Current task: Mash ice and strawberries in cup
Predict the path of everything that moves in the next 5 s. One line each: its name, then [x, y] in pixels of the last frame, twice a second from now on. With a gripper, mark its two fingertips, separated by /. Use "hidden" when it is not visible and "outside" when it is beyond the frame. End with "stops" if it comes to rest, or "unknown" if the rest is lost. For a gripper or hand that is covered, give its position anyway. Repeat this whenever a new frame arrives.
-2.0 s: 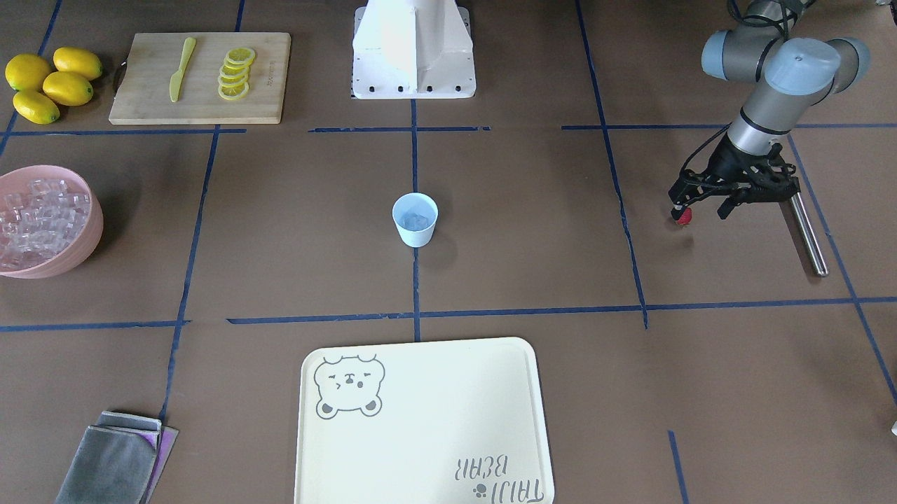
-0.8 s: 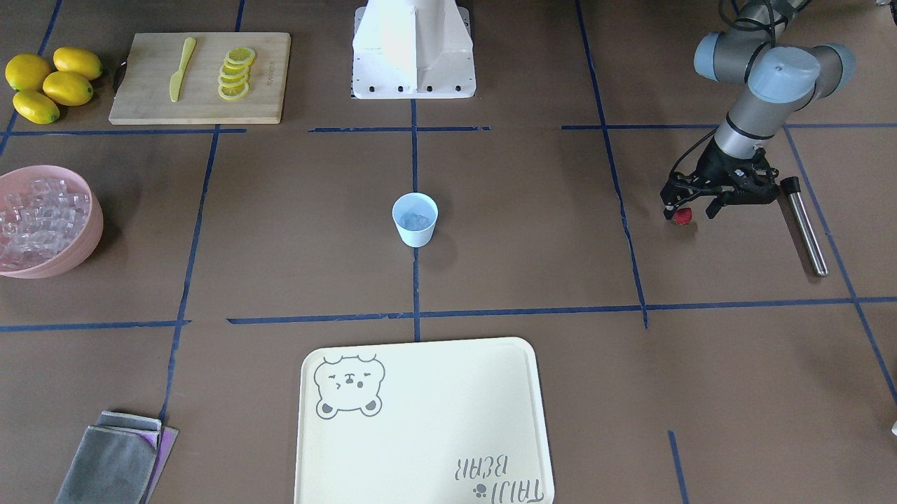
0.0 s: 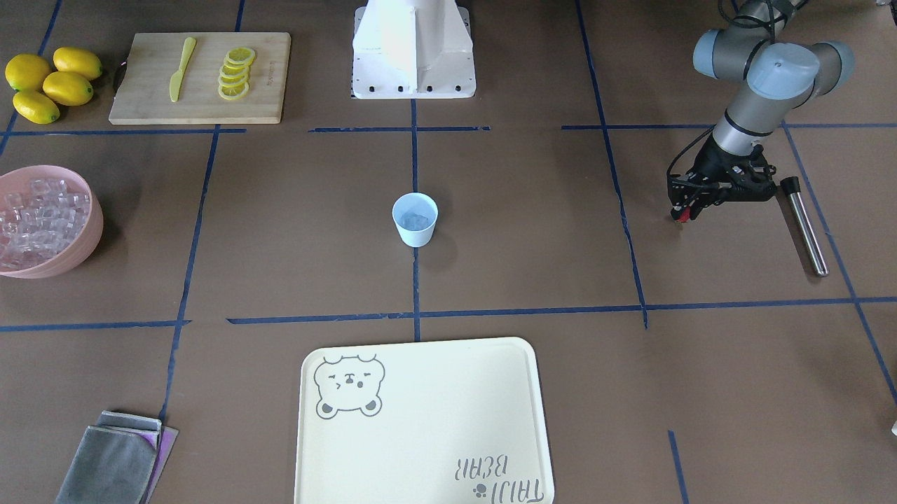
red strawberry: [683, 216] [635, 193] [574, 184] [491, 199] [447, 203] [412, 206] [412, 208] [417, 216] [421, 225] stops
robot's left gripper: [687, 217]/[673, 217] [663, 188]/[647, 188] [578, 181]/[559, 183] [488, 206]/[469, 208] [435, 212]/[417, 214] [425, 204]/[407, 206] [423, 204]/[405, 206] [437, 203]/[386, 206] [493, 209]/[440, 211] [670, 193]/[613, 193] [838, 178]/[780, 177]

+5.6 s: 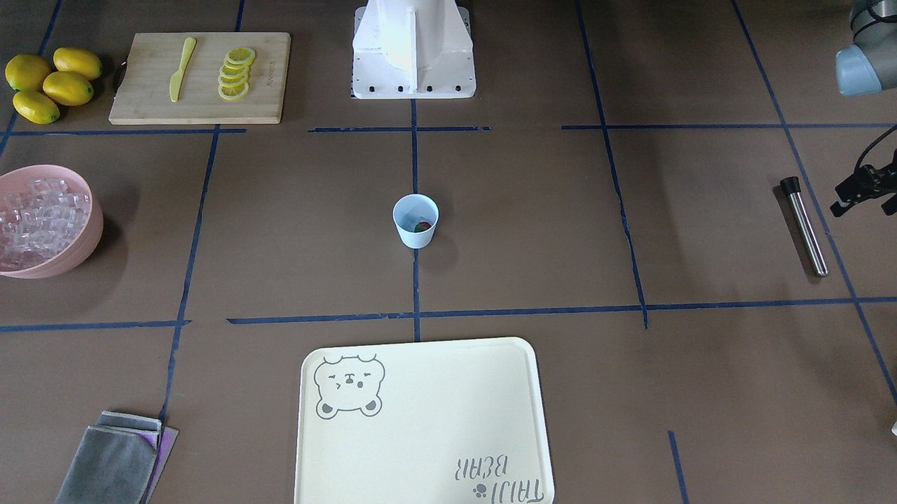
steel muddler with black tip: [805, 225] [805, 225] [805, 225] [805, 225] [805, 225] [805, 225] [802, 224] [798, 223] [816, 230] [835, 238] [751, 249]
robot's left gripper: [881, 213]/[834, 214] [849, 236]/[804, 241] [840, 245]/[797, 250] [839, 247]/[796, 252] [839, 247]/[796, 252] [836, 247]/[793, 252] [824, 252]/[797, 254] [811, 251]/[797, 251] [814, 251]/[799, 249] [851, 267]/[831, 262] [778, 273]/[756, 264]

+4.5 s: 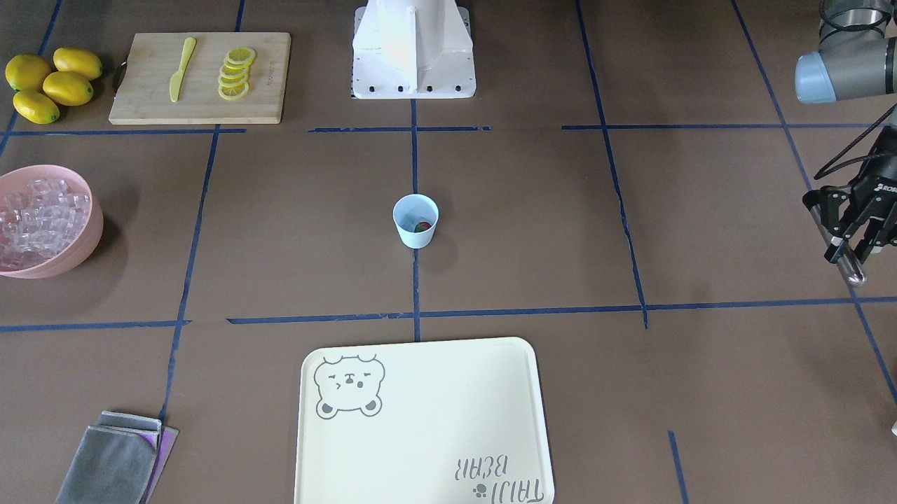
steel muddler with black tip: [835, 238] [749, 249] [647, 219] [568, 193] [520, 181] [472, 169] [452, 181] [438, 191] [428, 196] [423, 201] [419, 205]
robot's left gripper: [851, 267]/[830, 262] [771, 273]/[749, 264] [622, 239]/[604, 224] [553, 193]/[537, 175] [489, 154]/[474, 134] [475, 174]/[461, 155] [462, 181]/[448, 164] [443, 202]/[428, 187] [433, 199]/[418, 185] [422, 207]/[407, 193] [420, 208]/[405, 194]

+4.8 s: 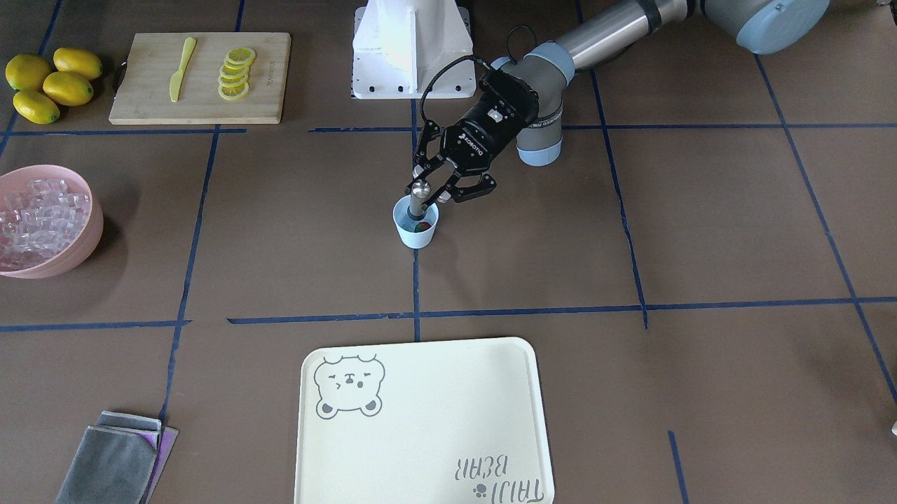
steel muddler with black tip: [419, 203] [419, 207] [418, 212] [417, 214] [416, 203] [419, 191] [438, 175] [470, 170] [514, 176] [585, 181] [680, 183]
robot's left gripper: [420, 207]/[406, 193] [421, 213]/[407, 200] [418, 214]/[404, 201] [418, 215]/[404, 202] [417, 213]/[403, 200] [418, 192]/[403, 177] [439, 168]/[423, 151] [464, 187]/[447, 171] [504, 199]/[487, 188] [600, 209]/[583, 205] [703, 210]/[686, 212]

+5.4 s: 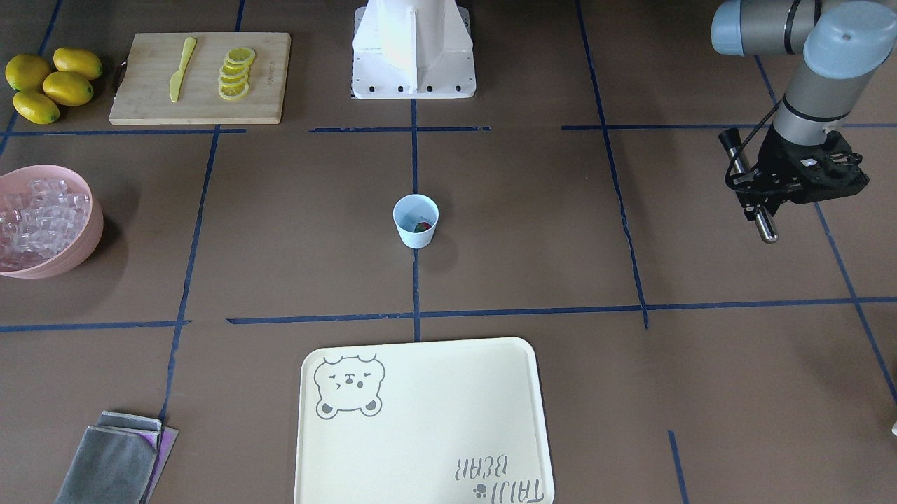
steel muddler with black tip: [748, 185] [767, 193] [786, 201] [797, 206] [797, 210] stops
robot's left gripper: [764, 214]/[747, 217] [792, 218]/[775, 220] [801, 229]/[785, 230] [812, 233]/[796, 235] [825, 234]/[800, 237] [846, 232]/[793, 239] [883, 226]/[825, 230] outside/[879, 202] outside outside outside

